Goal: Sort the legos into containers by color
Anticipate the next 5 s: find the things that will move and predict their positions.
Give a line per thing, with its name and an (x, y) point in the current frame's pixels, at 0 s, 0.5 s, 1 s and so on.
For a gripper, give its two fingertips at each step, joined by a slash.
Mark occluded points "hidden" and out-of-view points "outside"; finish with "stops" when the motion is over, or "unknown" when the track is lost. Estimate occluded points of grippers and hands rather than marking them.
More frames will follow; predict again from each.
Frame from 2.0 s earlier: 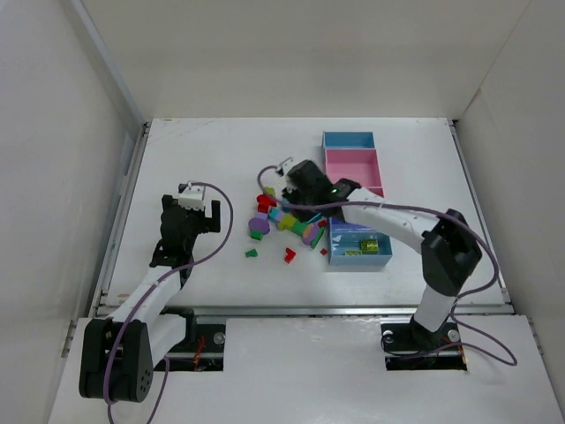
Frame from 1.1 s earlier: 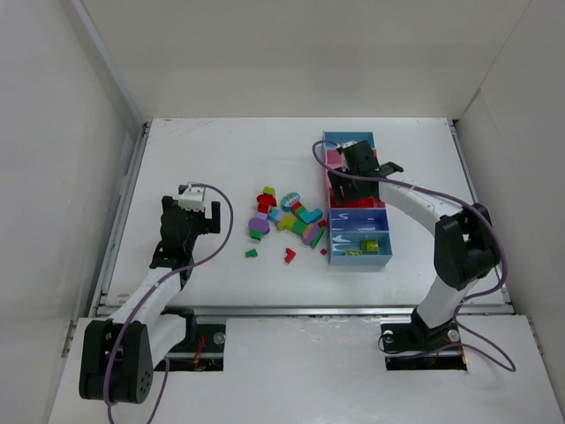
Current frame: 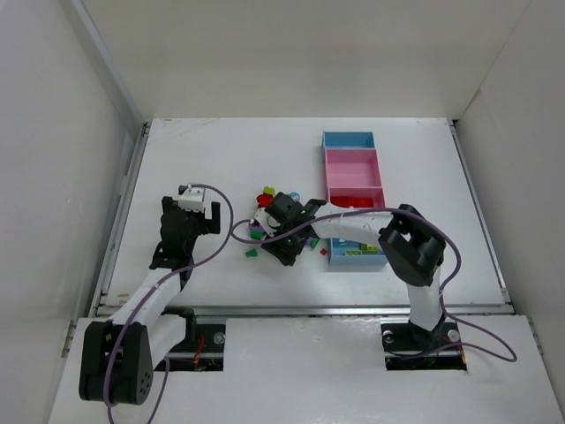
red lego brick: hidden hidden hidden (286, 208) (288, 239) (288, 244) hidden hidden hidden hidden hidden
robot's left gripper: (182, 206)/(215, 210) (196, 201)/(224, 213) (248, 167)/(262, 199) (274, 176)/(282, 207) (255, 187)/(262, 220) (252, 191)/(261, 223) (252, 193)/(261, 225) (251, 192)/(260, 224) (251, 191)/(260, 223) (250, 191)/(260, 224) (258, 202)/(263, 234)
robot's right gripper: (284, 264)/(292, 249) (282, 248)/(287, 240) (282, 187)/(288, 184) (278, 197)/(283, 195) (278, 245)/(284, 241) (276, 253)/(292, 237) (289, 255)/(301, 239) (289, 251)/(296, 242) (285, 252)/(292, 243) (286, 243)/(288, 240) (338, 188)/(342, 187)

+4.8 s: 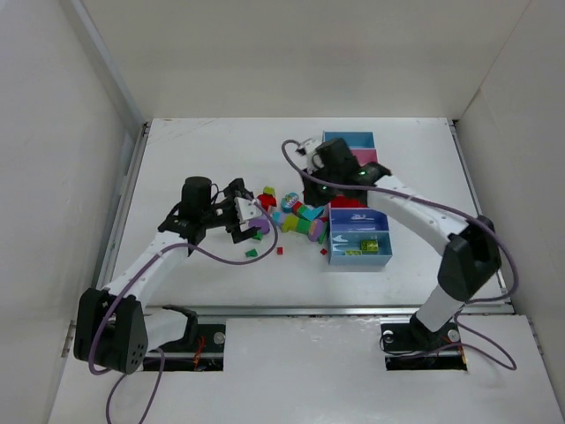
tiny red lego: (280, 251) (280, 251) (279, 253) (278, 255) (274, 258) (271, 261) hidden hidden hidden hidden (340, 209)
robot's left gripper: (253, 195)/(261, 227) (267, 198)/(270, 230) (289, 209)/(281, 239) (298, 234)/(286, 246) (289, 242)/(275, 252) (285, 253)/(267, 263) (281, 258)/(273, 263) (283, 253)/(280, 256) (354, 175)/(353, 179) (358, 190)/(353, 207) (355, 163)/(352, 196)
robot's right gripper: (306, 201)/(309, 199) (351, 194)/(355, 194) (344, 202)/(365, 201) (349, 186)/(373, 183) (354, 192)/(379, 187) (354, 196)/(379, 191) (355, 197)/(379, 192) (355, 196)/(380, 190) (370, 184)/(399, 185) (376, 189)/(405, 191) (379, 185)/(411, 186)

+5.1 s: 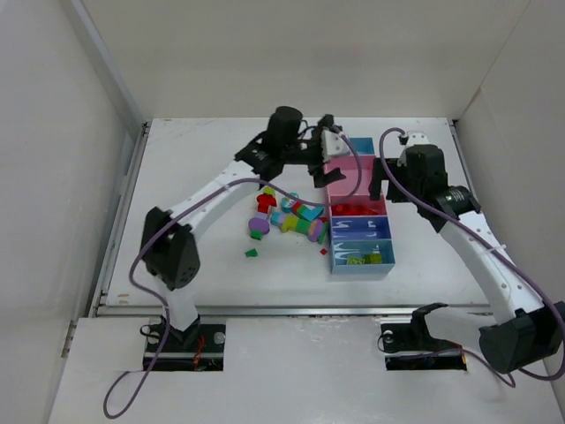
pink and blue compartment tray: (357, 207) (357, 207) (357, 205) (359, 199) (367, 198) (372, 198) (372, 197) (373, 200) stops
red lego brick: (363, 210) (363, 210) (363, 208) (366, 202) (374, 201) (377, 200) (377, 200) (378, 204) (378, 202) hidden hidden
tiny red lego: (340, 209) (340, 209) (340, 208) (348, 207) (360, 208) (357, 205) (355, 202) (354, 201) (356, 202) stops
robot's left gripper: (341, 141)/(346, 176) (234, 177)/(262, 197) (219, 175)/(249, 189) (216, 173)/(247, 188) (215, 176)/(245, 191) stops
robot's right gripper: (371, 187)/(402, 186) (350, 195)/(369, 202) (350, 184)/(368, 196) (361, 186)/(361, 186) (370, 187)/(370, 187) (374, 187)/(375, 188) (375, 187)/(375, 187) (378, 191)/(378, 192) (380, 186)/(381, 192) (351, 164)/(372, 181) (313, 207)/(330, 206)

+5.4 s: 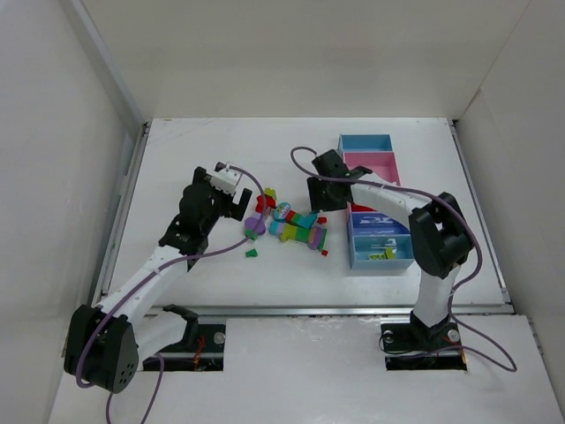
small red lego: (324, 220) (324, 220) (324, 220) hidden hidden (322, 221) (321, 222) (321, 223) (330, 228) stops
robot's right gripper: (314, 211)/(329, 209) (308, 215)/(323, 213) (315, 207)/(327, 206) (316, 225)/(333, 223) (316, 221)/(327, 220) (317, 219)/(324, 218) (316, 213)/(323, 213) (310, 222)/(324, 220) (314, 222)/(326, 221) (326, 224)/(340, 222) (329, 227)/(341, 226)

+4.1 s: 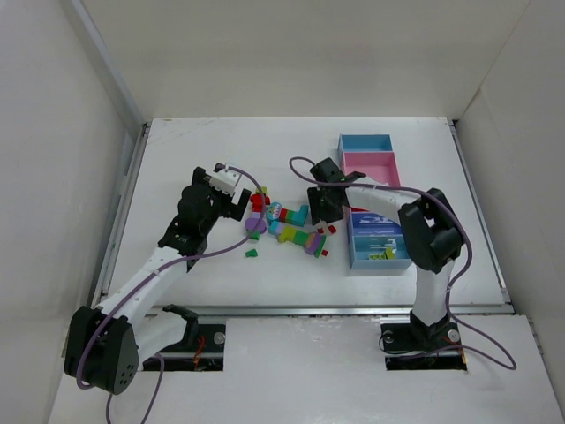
small red lego: (332, 229) (331, 230) (331, 231) (330, 231) hidden (362, 206) hidden hidden hidden (362, 206) hidden
robot's left gripper: (212, 180)/(243, 195) (213, 183)/(244, 198) (214, 185)/(244, 200) (214, 185)/(244, 200) (216, 184)/(246, 199) (217, 187)/(247, 202) (221, 189)/(250, 204) (225, 191)/(254, 207) (223, 191)/(252, 208) (233, 198)/(260, 217) (237, 206)/(264, 226)
robot's right gripper: (314, 223)/(327, 221) (328, 224)/(341, 223) (328, 229)/(340, 228) (328, 228)/(331, 228) (354, 192)/(357, 192) (358, 195)/(373, 199) (347, 199)/(372, 204) (361, 205)/(376, 208) (335, 193)/(354, 194) (326, 246)/(326, 246) (321, 245)/(321, 245)

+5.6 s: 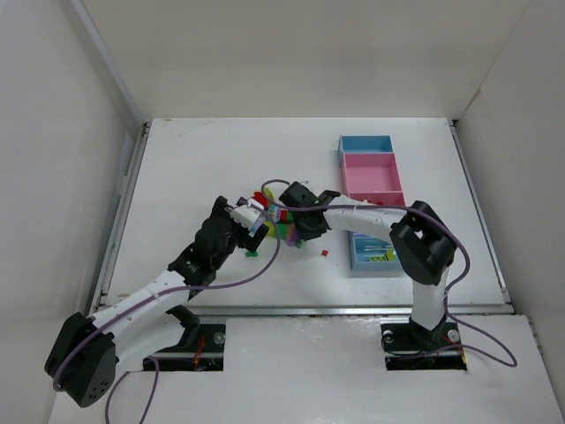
tiny red lego: (325, 253) (325, 253) (323, 254) (320, 255) (319, 254) hidden (365, 196) (365, 206) hidden hidden hidden
robot's right gripper: (306, 237)/(308, 237) (311, 246)/(330, 244) (313, 254)/(327, 253) (315, 253)/(322, 252) (317, 252)/(321, 251) (317, 234)/(321, 233) (364, 191)/(368, 192) (363, 193)/(377, 195) (315, 224)/(332, 218) (313, 232)/(327, 228) (314, 231)/(316, 230)

